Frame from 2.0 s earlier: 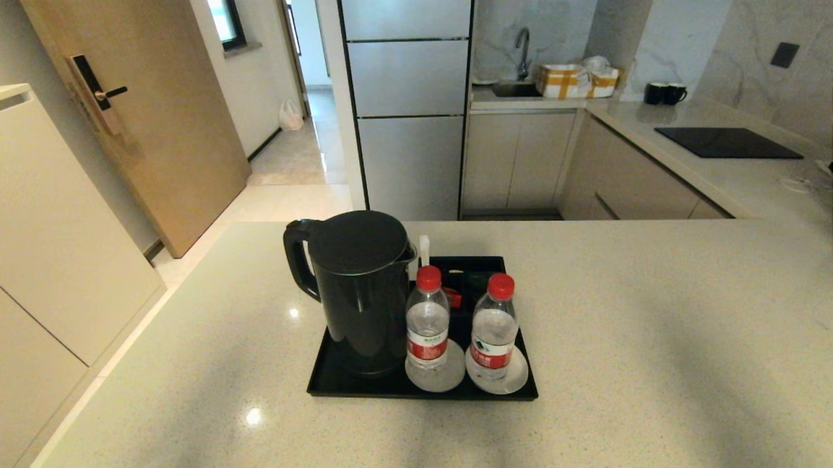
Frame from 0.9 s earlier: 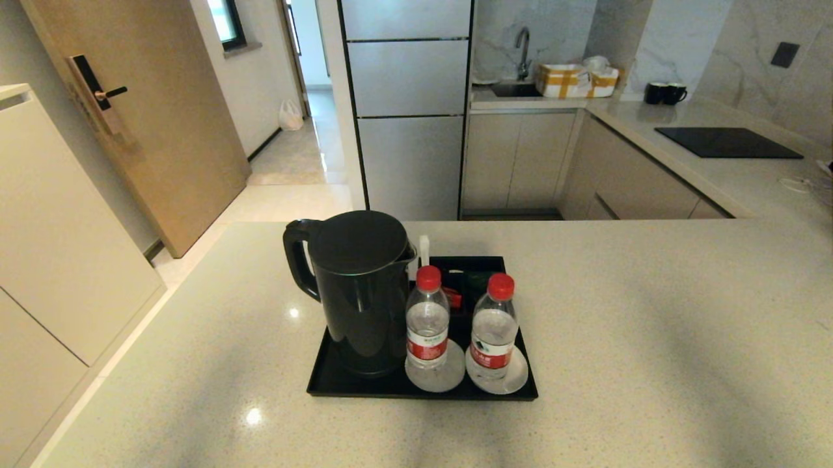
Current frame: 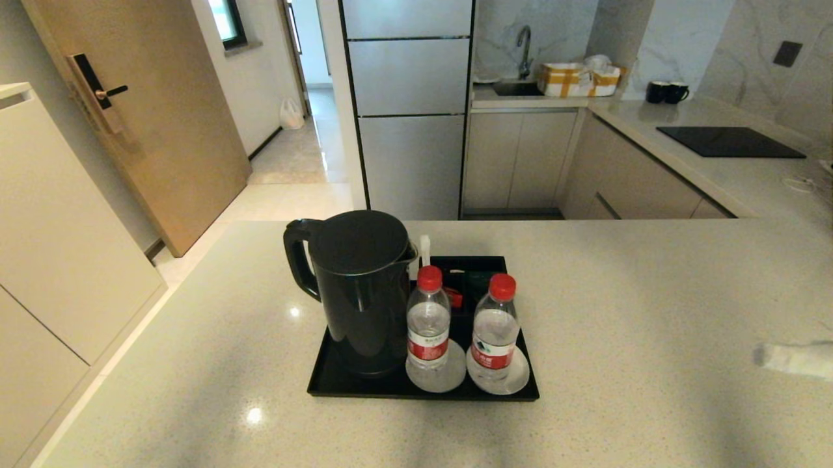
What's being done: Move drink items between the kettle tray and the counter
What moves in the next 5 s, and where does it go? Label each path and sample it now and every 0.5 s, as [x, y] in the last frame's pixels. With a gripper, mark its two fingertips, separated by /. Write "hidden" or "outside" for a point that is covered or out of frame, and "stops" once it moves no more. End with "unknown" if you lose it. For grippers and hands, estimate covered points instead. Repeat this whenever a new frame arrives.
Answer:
clear water bottle with red cap: [493, 333] [493, 333] [493, 333] [493, 333] [493, 333] [493, 333] [493, 333] [505, 321] [517, 309] [566, 289] [681, 254]
robot's right gripper: [749, 350]/[749, 350] [604, 360]/[605, 360] [564, 349]/[566, 348] [506, 356]/[540, 338] [484, 363]/[531, 339] [466, 344]/[517, 320] [458, 340]/[509, 316] [470, 332]/[502, 317] [478, 328]/[503, 317] [521, 297]/[549, 288] [644, 257]/[678, 256]

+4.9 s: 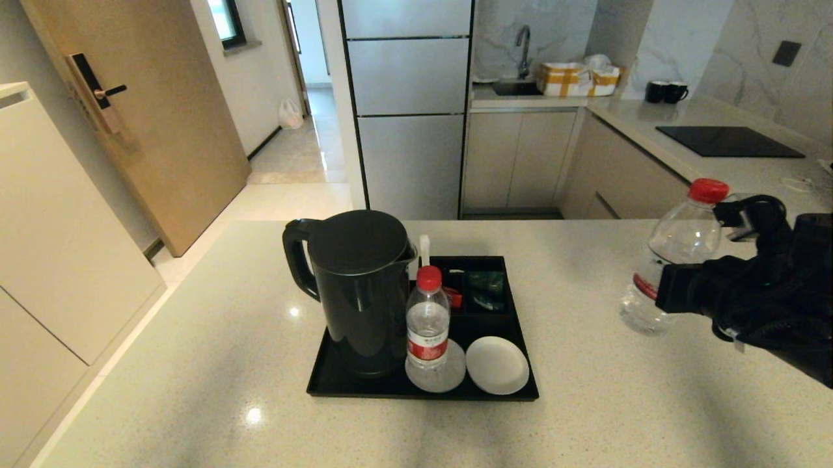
clear water bottle with red cap: [673, 256] [720, 250] [703, 281] [704, 290] stops
robot's right gripper: [630, 260]/[664, 258] [678, 247]/[715, 250] [671, 278]/[704, 285] [671, 299]/[703, 307] [667, 311]/[699, 318] [656, 318]/[709, 331] [657, 326]/[719, 339] [679, 334]/[754, 347] [736, 301]/[777, 305] [806, 221]/[809, 221] [790, 311]/[792, 310]

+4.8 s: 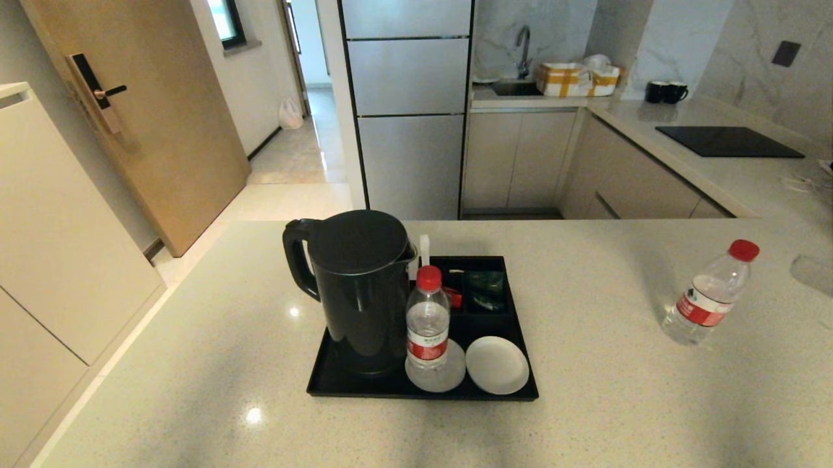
robot's right gripper: [785, 264]/[788, 264] [815, 307]/[818, 306] outside outside outside outside outside outside outside outside outside

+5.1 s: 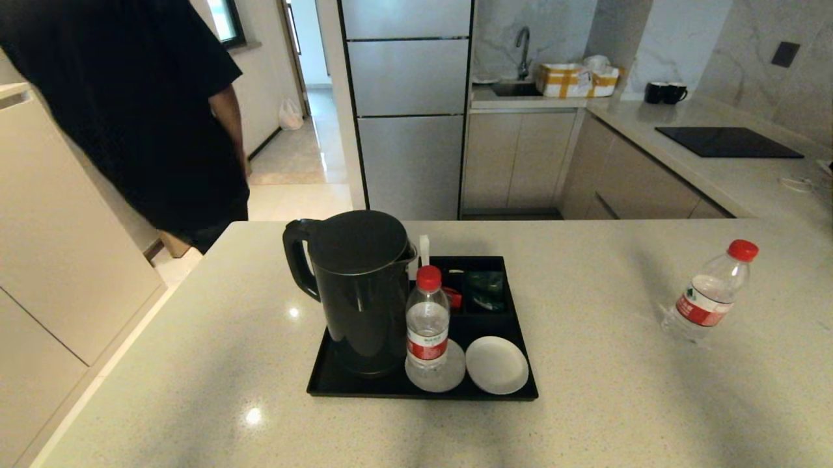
robot's left gripper: outside outside outside outside [34, 330]/[38, 330] [149, 285]/[153, 285] [235, 272]/[238, 272] [258, 278]/[297, 276] [249, 274]/[305, 271] [244, 274]/[307, 270] [248, 259]/[311, 254]

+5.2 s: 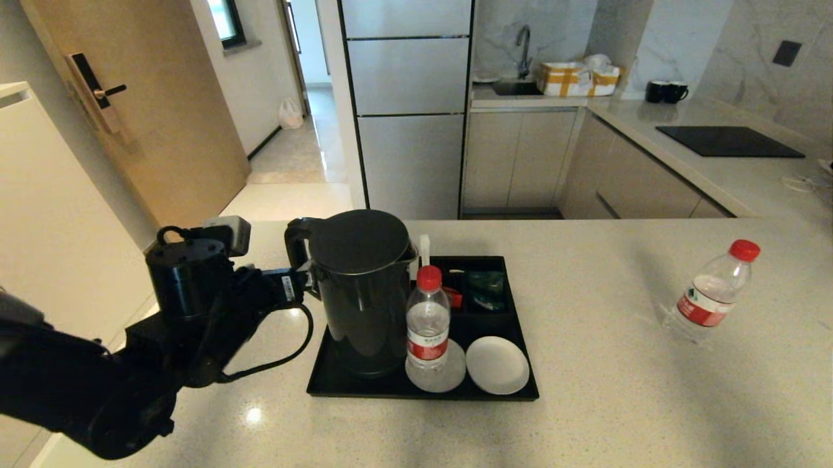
black electric kettle: [358, 286] [364, 284] [364, 283] [359, 282] [357, 280] [363, 274] [364, 270] [356, 260] [347, 252] [332, 251] [311, 253]
robot's left gripper: [254, 259]/[317, 255] [263, 254]/[324, 255] [267, 257]/[326, 258] [255, 254]/[315, 255] [269, 247]/[313, 249] [297, 247]/[309, 247] [293, 240]/[305, 241] [281, 224]/[294, 224] [276, 218]/[290, 218] [257, 222]/[270, 221] [241, 226]/[255, 224]

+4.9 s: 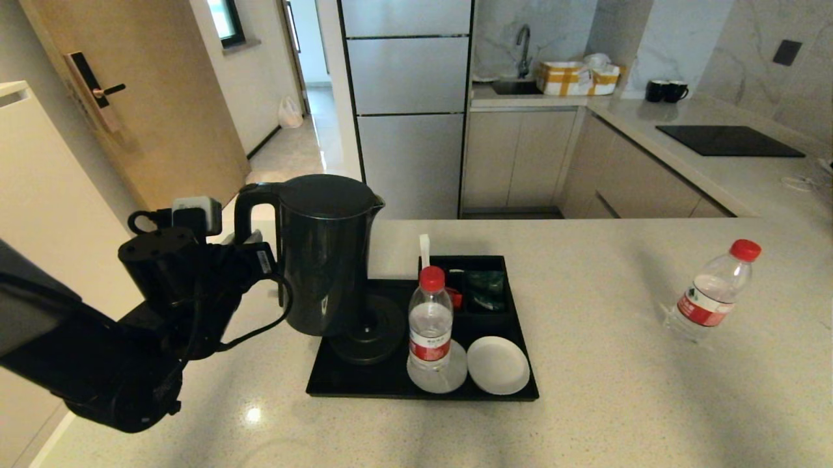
black electric kettle: [316, 251] [296, 258] [276, 265] [258, 271] [245, 274] [243, 276] [255, 279] [261, 279] stops
robot's left gripper: [243, 226]/[257, 224] [218, 230]/[231, 227] [192, 247]/[205, 244] [189, 271]/[202, 267] [180, 292]/[193, 289] [167, 299]/[181, 296] [197, 278]/[210, 277] [201, 280]/[214, 279] [190, 284]/[224, 281] [180, 287]/[234, 283] [172, 299]/[234, 293]

